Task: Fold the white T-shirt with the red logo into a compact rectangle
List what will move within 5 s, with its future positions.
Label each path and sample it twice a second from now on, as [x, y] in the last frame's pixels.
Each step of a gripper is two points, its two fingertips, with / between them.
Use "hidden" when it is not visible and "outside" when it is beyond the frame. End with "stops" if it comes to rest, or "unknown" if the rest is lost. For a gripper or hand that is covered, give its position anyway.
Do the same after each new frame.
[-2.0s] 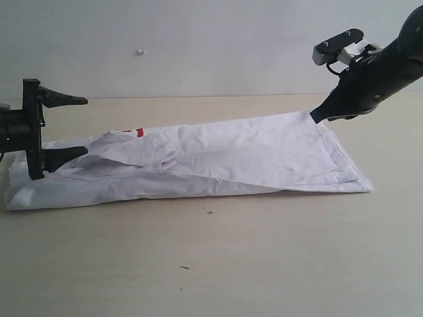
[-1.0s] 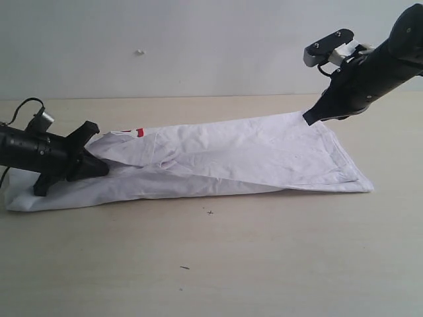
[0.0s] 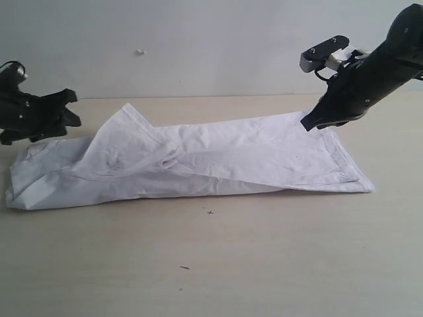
white T-shirt with red logo: [196, 161] [196, 161] [205, 161] [208, 164] [199, 168] [205, 166] [221, 166] [253, 171] [267, 174] stops
robot's left gripper: [70, 129]/[83, 120] [3, 178]/[32, 162] [51, 195]/[70, 171] [88, 205]/[91, 203] [14, 199]/[17, 197] [49, 128]/[52, 126] [173, 114]/[175, 111] [276, 128]/[280, 126] [293, 153]/[331, 133] [244, 160]/[274, 146] [220, 173]/[233, 170]
robot's right gripper: [317, 123]/[318, 123] [317, 123]/[318, 123] [317, 124]/[317, 124] [316, 123]/[317, 123] [316, 125]/[316, 125] [312, 159]/[312, 159] [315, 153]/[315, 153] [330, 131]/[330, 131] [330, 129]/[331, 129] [330, 128]/[330, 128] [300, 164]/[300, 164]

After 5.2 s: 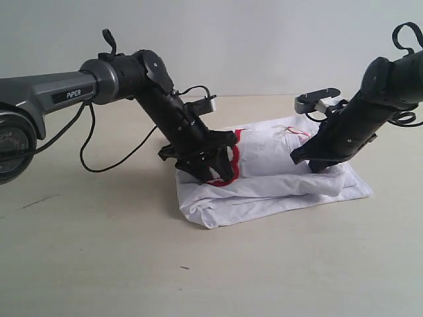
white T-shirt with red logo: [266, 173] [202, 181] [173, 183] [173, 183] [173, 183] [186, 187] [199, 191] [208, 193] stops
robot's left gripper: [206, 184]/[229, 182] [150, 197]/[172, 197] [123, 191]/[144, 185] [118, 164]/[122, 162] [112, 168]/[119, 165] [102, 177]/[115, 171] [100, 175]/[114, 168] [95, 159]/[108, 152] [79, 104]/[91, 98] outside outside
robot's right gripper: [313, 168]/[313, 168] [316, 149]/[316, 149] [301, 131]/[301, 131] [264, 163]/[264, 163] [222, 151]/[222, 151] [232, 179]/[232, 179] [250, 194]/[250, 194] [263, 176]/[263, 176] [253, 105]/[254, 105] [321, 0]/[321, 0] [402, 45]/[402, 45]

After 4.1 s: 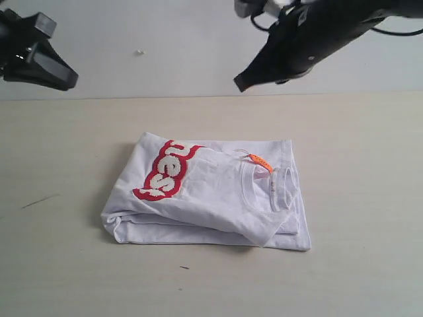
robot's left gripper: [71, 85]/[77, 83] outside outside outside outside outside outside outside stops
robot's right gripper: [256, 76]/[256, 76] [352, 6]/[353, 6] [402, 51]/[403, 51] [403, 49]/[404, 49] [403, 49]/[404, 49] [403, 49]/[404, 48] [403, 49]/[404, 48] [403, 49]/[404, 48] [403, 49]/[404, 48] [403, 50]/[404, 49] outside

